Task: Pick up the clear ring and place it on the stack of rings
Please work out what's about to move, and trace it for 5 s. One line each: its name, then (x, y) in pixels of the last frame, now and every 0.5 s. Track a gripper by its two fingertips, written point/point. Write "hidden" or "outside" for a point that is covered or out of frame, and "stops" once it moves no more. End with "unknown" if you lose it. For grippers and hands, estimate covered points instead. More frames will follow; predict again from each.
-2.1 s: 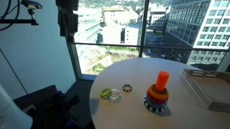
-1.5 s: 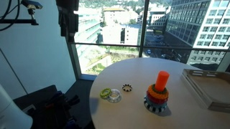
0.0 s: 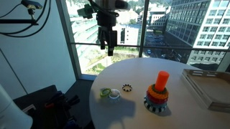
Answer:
gripper: (110, 56)/(103, 50) (112, 62)/(105, 56) (110, 67)/(104, 60) (109, 77)/(103, 68) (111, 86)/(106, 76) (118, 94)/(112, 83) (120, 97)/(115, 87) (119, 102)/(114, 91) (119, 104)/(114, 93) (119, 107)/(114, 97) (117, 105)/(116, 101)

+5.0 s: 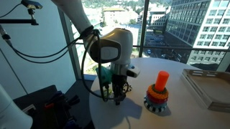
clear ring: (115, 97) (117, 92) (121, 82) (125, 72) (129, 62) (138, 57) (147, 61) (156, 64) (162, 64) (165, 66) (166, 69)
gripper: (117, 105)/(116, 101) (120, 100)/(118, 96) (122, 90)/(120, 87) (125, 79)/(123, 77) (133, 67)/(131, 65) (142, 62)/(140, 60) (151, 67)/(149, 65) (159, 71)/(157, 68) (165, 71)/(163, 68) (170, 73)/(168, 70) (169, 76)/(167, 73)

